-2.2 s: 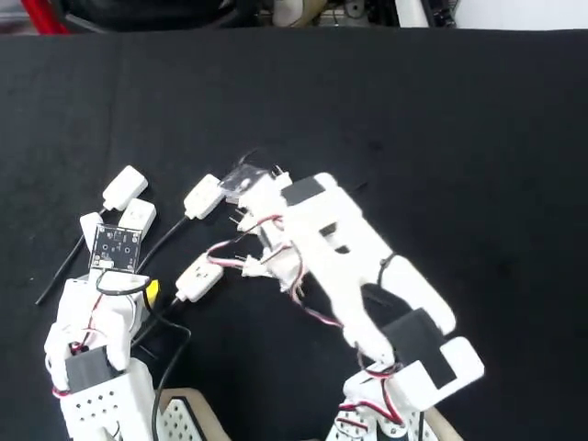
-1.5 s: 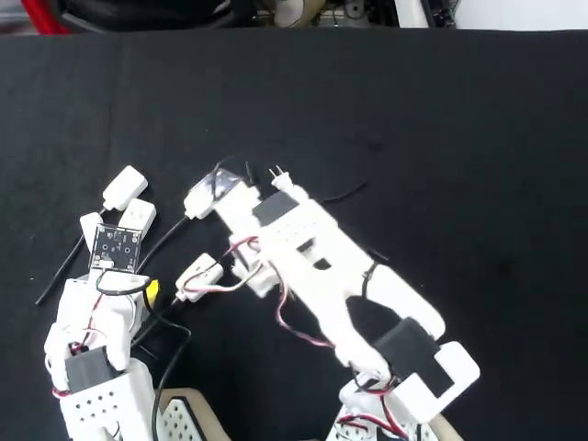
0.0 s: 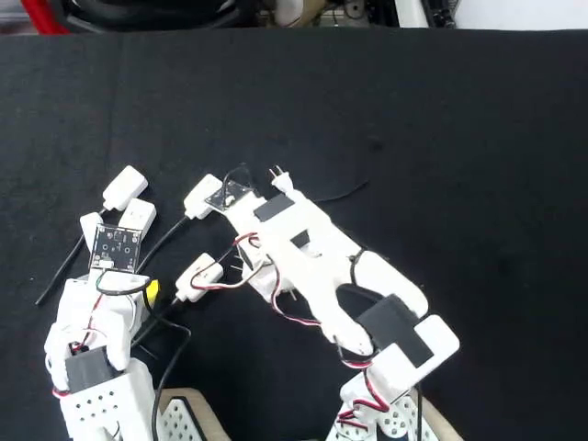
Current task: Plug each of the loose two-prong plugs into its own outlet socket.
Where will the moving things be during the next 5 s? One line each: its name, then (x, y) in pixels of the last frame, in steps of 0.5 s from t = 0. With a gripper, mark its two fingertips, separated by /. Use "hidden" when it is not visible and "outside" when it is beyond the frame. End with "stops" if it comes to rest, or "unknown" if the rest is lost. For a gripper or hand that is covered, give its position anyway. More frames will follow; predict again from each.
white two-prong plug with black cord: (287, 285) (296, 272) hidden hidden hidden hidden hidden (303, 311) hidden hidden hidden
white two-prong plug with black cord: (284, 182) hidden hidden hidden hidden (264, 168) stops
white two-prong plug with black cord: hidden (247, 198) (244, 202) (258, 196) (284, 180) (305, 168) stops
right gripper: (280, 288)/(291, 279) (290, 274)/(301, 267) (291, 266)/(302, 258) (287, 261)/(298, 252) (285, 251)/(296, 243) (281, 252)/(292, 243) (276, 290)/(287, 281) (296, 317)/(307, 307) (291, 326)/(301, 316) (282, 322)/(292, 312) (288, 316)/(298, 305)

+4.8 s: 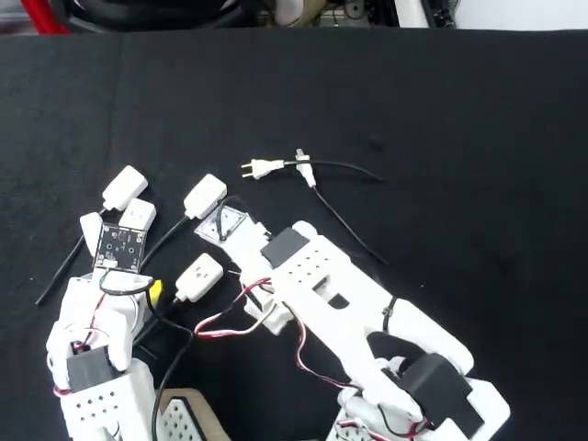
white two-prong plug with black cord: hidden hidden hidden hidden hidden (292, 286) (226, 232) (206, 227) (207, 220) (218, 217) (229, 227)
left gripper: (161, 280)/(121, 271) (161, 280)/(121, 271) (161, 280)/(121, 271) (161, 280)/(121, 271) (161, 280)/(121, 271) (169, 277)/(130, 266) (190, 267)/(151, 253) (191, 249)/(145, 237) (201, 252)/(161, 231) (217, 264)/(168, 239) (209, 252)/(158, 234)
right gripper: (285, 317)/(295, 307) (293, 313)/(303, 303) (295, 316)/(305, 306) (298, 313)/(309, 304) (306, 310)/(318, 302) (284, 288)/(296, 279) (214, 235)/(229, 225) (190, 223)/(208, 217) (190, 217)/(208, 210) (201, 213)/(220, 206) (213, 227)/(232, 218)

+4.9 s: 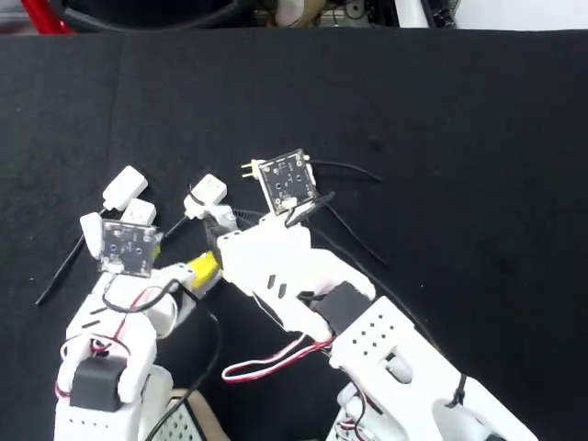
white two-prong plug with black cord: (224, 218) (247, 264) hidden hidden hidden hidden hidden hidden (288, 327) (268, 287) (247, 247)
left gripper: (216, 252)/(164, 232) (184, 253)/(138, 243) (170, 272)/(126, 262) (156, 292)/(115, 282) (141, 302)/(101, 294) (134, 304)/(95, 297) (134, 304)/(95, 297) (134, 304)/(95, 297) (134, 304)/(95, 297) (160, 285)/(120, 274) (186, 265)/(145, 252)
right gripper: (206, 217)/(227, 209) (241, 268)/(254, 258) (261, 294)/(272, 284) (281, 320)/(291, 310) (285, 329)/(295, 318) (280, 325)/(291, 315) (279, 323)/(289, 313) (282, 323)/(292, 313) (281, 328)/(292, 318) (259, 290)/(272, 279) (237, 252)/(253, 240)

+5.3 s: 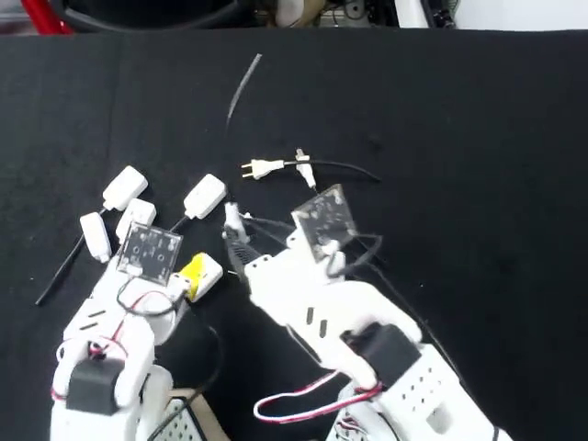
white two-prong plug with black cord: (235, 223) (243, 232) (252, 240) (257, 250) (254, 262) (250, 274) (248, 284) (249, 282) (251, 280) (243, 271) (232, 260)
left gripper: (202, 254)/(161, 238) (218, 253)/(178, 235) (234, 253)/(196, 233) (248, 252)/(210, 230) (250, 246)/(211, 227) (253, 241)/(211, 225) (255, 237)/(212, 223) (253, 239)/(210, 225) (250, 241)/(208, 227) (189, 241)/(145, 235) (113, 241)/(66, 244)
right gripper: (224, 229)/(241, 217) (233, 238)/(250, 225) (242, 246)/(258, 233) (249, 257)/(264, 242) (247, 274)/(258, 254) (246, 291)/(252, 265) (244, 304)/(248, 274) (244, 300)/(249, 272) (244, 296)/(251, 270) (236, 284)/(246, 263) (225, 270)/(238, 255)

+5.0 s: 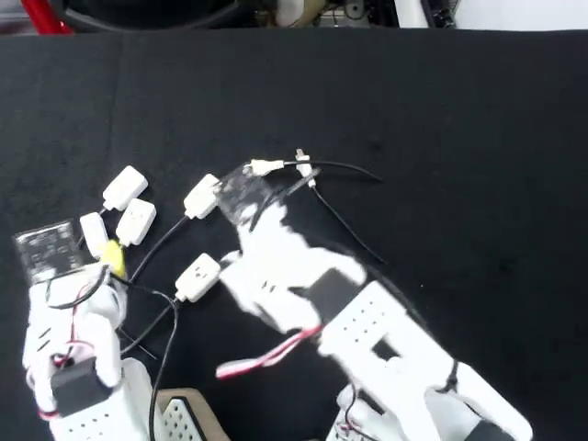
white outlet socket with black cord: (205, 196) (205, 196) (205, 196) (205, 196) (205, 196) hidden hidden hidden hidden (267, 306) (267, 304)
left gripper: (113, 241)/(66, 244) (180, 197)/(136, 195) (211, 206)/(176, 188) (219, 204)/(185, 185) (220, 202)/(192, 185) (215, 207)/(193, 190) (228, 253)/(206, 237) (258, 308)/(237, 290) (288, 318)/(262, 298) (286, 300)/(243, 278) (214, 289)/(170, 271)
right gripper: (225, 270)/(238, 255) (293, 256)/(307, 245) (293, 262)/(307, 251) (293, 262)/(307, 251) (293, 262)/(307, 251) (293, 262)/(307, 251) (336, 243)/(350, 235) (359, 235)/(374, 228) (368, 234)/(384, 227) (358, 241)/(373, 234) (305, 284)/(318, 274)

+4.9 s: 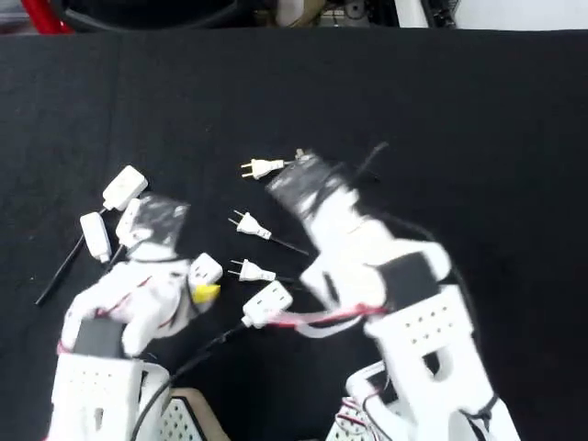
white outlet socket with black cord: (267, 304) (267, 304) (267, 304) (267, 304) (266, 304) (264, 310) (264, 313) (273, 314) (318, 299) (390, 287) (471, 277)
left gripper: (220, 289)/(175, 270) (193, 289)/(149, 274) (177, 289)/(134, 277) stops
right gripper: (310, 281)/(323, 271) (285, 294)/(298, 284) (272, 302)/(284, 291) (268, 306)/(280, 295) (270, 304)/(282, 293) (268, 310)/(280, 299) (267, 314)/(279, 303) (277, 315)/(288, 304) (324, 303)/(334, 290) (398, 293)/(406, 279) (479, 283)/(486, 269)

